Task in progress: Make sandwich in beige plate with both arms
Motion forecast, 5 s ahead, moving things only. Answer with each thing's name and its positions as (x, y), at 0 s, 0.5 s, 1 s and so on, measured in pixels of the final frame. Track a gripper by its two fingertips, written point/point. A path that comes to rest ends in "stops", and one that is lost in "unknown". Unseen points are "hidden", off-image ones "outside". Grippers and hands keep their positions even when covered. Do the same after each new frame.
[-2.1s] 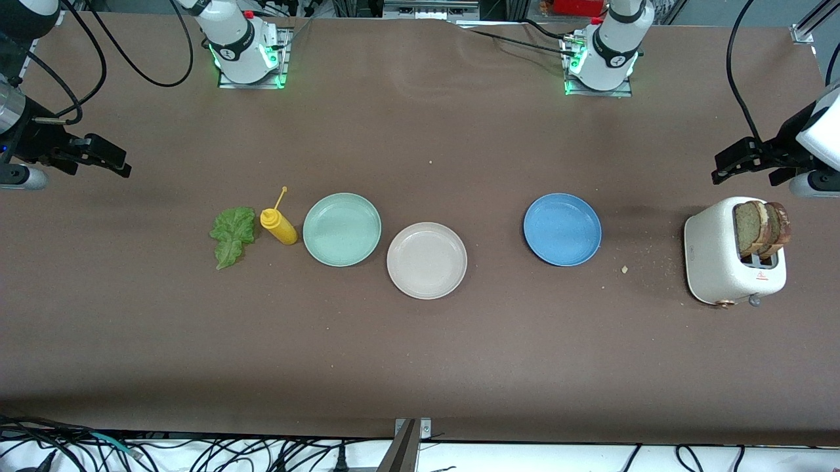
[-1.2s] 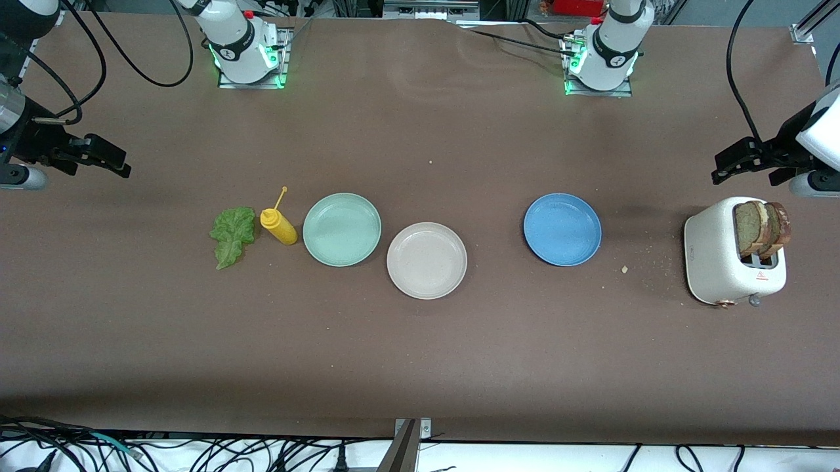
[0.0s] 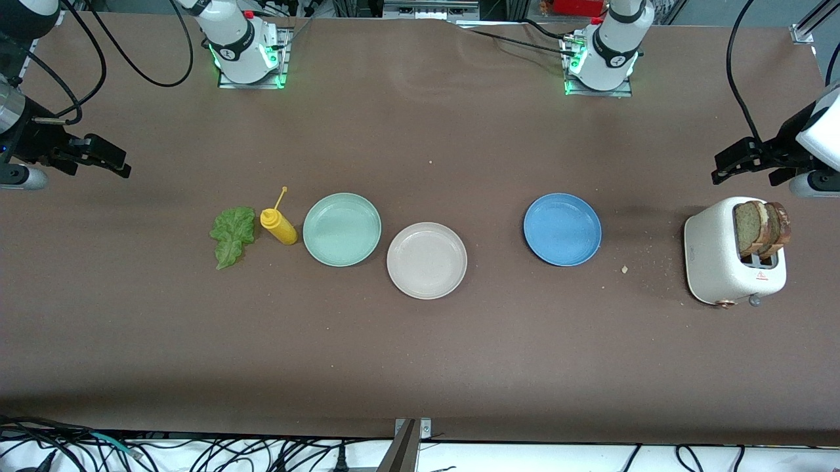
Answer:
robot's left gripper: (715, 178)/(768, 180) (715, 178)/(768, 180) (715, 179)/(768, 180) (715, 179)/(768, 180) (715, 179)/(767, 181) (714, 179)/(767, 181) (714, 179)/(767, 181) (726, 189)/(777, 190) (747, 213)/(795, 216) (740, 227)/(785, 233) (731, 227)/(774, 233)
robot's right gripper: (76, 171)/(126, 173) (76, 171)/(126, 173) (76, 171)/(126, 173) (76, 171)/(126, 173) (76, 171)/(126, 173) (76, 171)/(126, 173) (76, 171)/(126, 173) (76, 171)/(126, 173) (77, 171)/(126, 173) (97, 169)/(145, 170) (112, 173)/(159, 169)

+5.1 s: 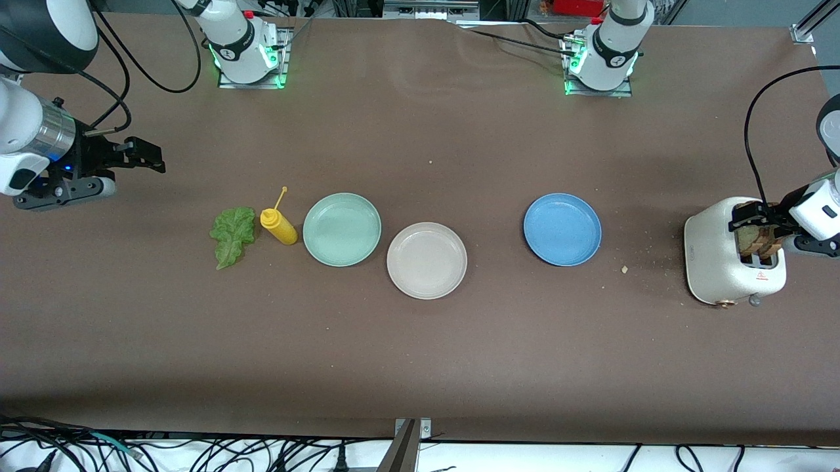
bread slice: (751, 228) (751, 228) (751, 228) (751, 228) (743, 223) (712, 219) (608, 218) (521, 220) (457, 225) (431, 232) (426, 239)
robot's left gripper: (731, 227)/(774, 234) (731, 232)/(772, 237) (734, 236)/(751, 238) (756, 237)/(763, 238) (793, 228)/(798, 230) (722, 227)/(726, 229) (601, 230)/(603, 231) (526, 221)/(528, 222) (458, 228)/(460, 229) (429, 247)/(432, 248) (423, 252)/(425, 253)
robot's right gripper: (114, 178)/(160, 169) (127, 201)/(165, 177) (159, 229)/(176, 192) (202, 237)/(203, 198) (229, 241)/(226, 205) (258, 236)/(254, 202) (282, 235)/(277, 202) (289, 232)/(285, 207) (287, 226)/(286, 216) (279, 225)/(279, 223) (274, 226)/(274, 224)

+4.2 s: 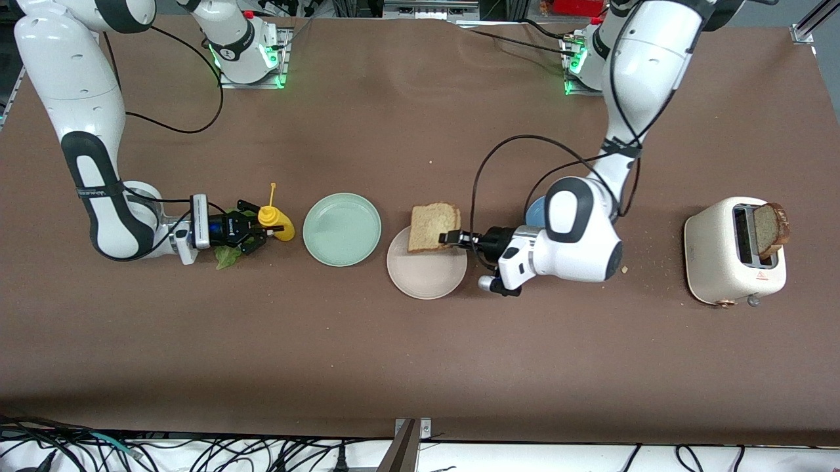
bread slice: (434, 227) (429, 234) (424, 241) (423, 247) (426, 249) stops
yellow mustard bottle: (276, 223) (267, 222) (259, 222) (251, 221) (243, 219) (236, 217) (239, 216) (277, 222) (315, 227) (336, 225) (348, 219)
robot's left gripper: (440, 237)/(442, 238) (427, 251)/(429, 251) (422, 253)/(426, 253) (419, 253)/(435, 256) (434, 267)/(456, 270) (464, 285)/(487, 286) (527, 293)/(555, 292) (601, 277)/(635, 278) (652, 265)/(692, 266) (727, 252)/(771, 256) (785, 236)/(829, 239)
robot's right gripper: (284, 226)/(283, 218) (278, 225)/(278, 224) (271, 225)/(271, 223) (259, 221)/(259, 220) (253, 219)/(253, 218) (247, 218)/(246, 217) (244, 219)/(243, 217) (268, 227)/(268, 225) (304, 231)/(304, 229) (332, 226)/(333, 224) (349, 220)/(349, 219)

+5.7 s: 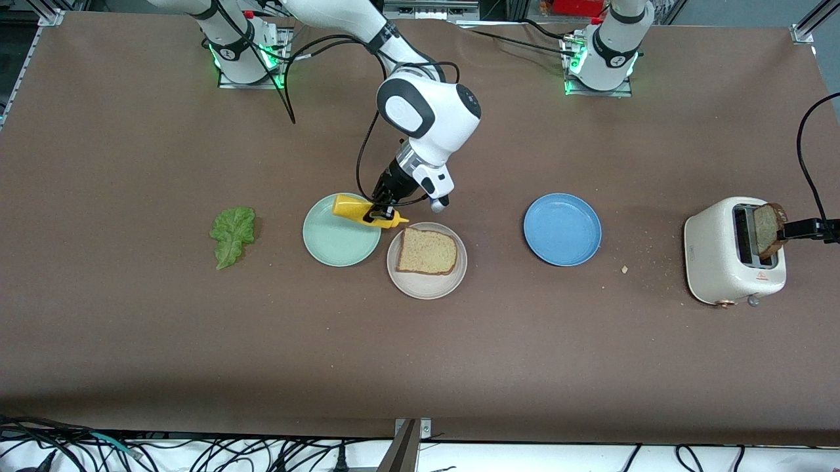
bread slice: (772, 229) (772, 229) (772, 229) (772, 229) (772, 229) (772, 229) (773, 231) (774, 232) (781, 232) (781, 232) (747, 234)
yellow mustard bottle: (364, 211) (348, 215) (324, 222) (336, 243) (315, 249) (294, 243) (284, 236) (276, 228) stops
robot's left gripper: (780, 235)/(823, 238) (767, 235)/(810, 236) (758, 236)/(799, 236) (760, 235)/(795, 235) (771, 233)/(782, 233) (777, 232)/(782, 232) (778, 232)/(781, 232) (783, 234)/(787, 234) (794, 230)/(798, 231) (806, 229)/(810, 229) (766, 231)/(770, 232)
robot's right gripper: (366, 221)/(366, 220) (358, 224)/(358, 223) (336, 233)/(336, 232) (324, 243)/(324, 241) (315, 250)/(315, 249) (304, 246)/(304, 244) (270, 230)/(270, 229) (281, 228)/(281, 226) (284, 230)/(282, 222) (274, 244)/(269, 212) (233, 244)/(226, 207)

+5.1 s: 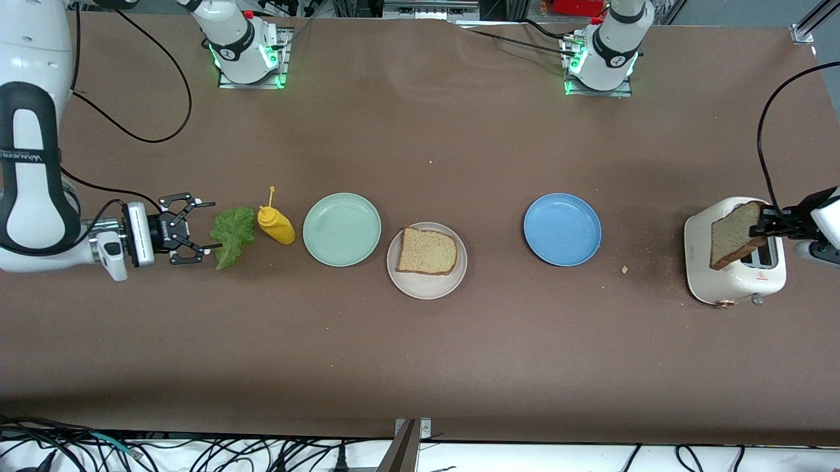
bread slice: (738, 235) (711, 221) (686, 210) (667, 208) (659, 210) (655, 210) (650, 211) (646, 212) (639, 211) stops
green lettuce leaf: (232, 235) (232, 235) (232, 235) (232, 235) (232, 235) (226, 234) (214, 231) (194, 217) (210, 200) (291, 208) (371, 215)
robot's left gripper: (751, 232)/(755, 233) (712, 225)/(716, 227) (697, 208)/(701, 209) (674, 210)/(677, 211) (671, 211)/(674, 212) (662, 212)/(665, 214) (661, 212)/(663, 214) (659, 212)/(662, 214) (651, 212)/(654, 213) stops
robot's right gripper: (221, 243)/(215, 205) (191, 247)/(194, 211) (185, 246)/(201, 218) (196, 247)/(222, 227) (209, 241)/(234, 229) (224, 236)/(228, 234) (208, 234)/(210, 234) (175, 217)/(176, 216) (203, 200)/(204, 199) (270, 195)/(272, 195) (365, 217)/(366, 217)

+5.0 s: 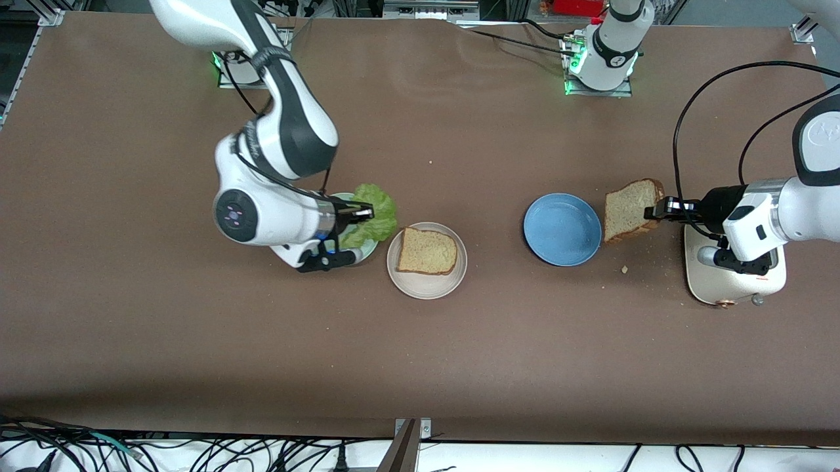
bread slice: (634, 211) (633, 211) (623, 212) (592, 214) (536, 218) (488, 227) (457, 231) (426, 235) (412, 239) (413, 243) (413, 246)
green lettuce leaf: (370, 215) (411, 224) (428, 230) (430, 237) (425, 245) stops
robot's left gripper: (646, 212)/(649, 213) (645, 213)/(648, 214) (635, 214)/(638, 215) (604, 217)/(606, 217) (548, 223)/(551, 224) (494, 231)/(496, 231) (445, 235)/(447, 235) (425, 237)/(428, 238) (418, 241)/(421, 241) (421, 245)/(423, 245) (419, 248)/(435, 248)
robot's right gripper: (364, 217)/(365, 216) (407, 224)/(408, 224) (423, 231)/(424, 230) (420, 241)/(429, 236) (396, 252)/(425, 235) (343, 250)/(375, 232) (236, 245)/(277, 230) (136, 212)/(186, 200) (77, 206)/(128, 198) (54, 185)/(107, 180) (29, 154)/(82, 154)

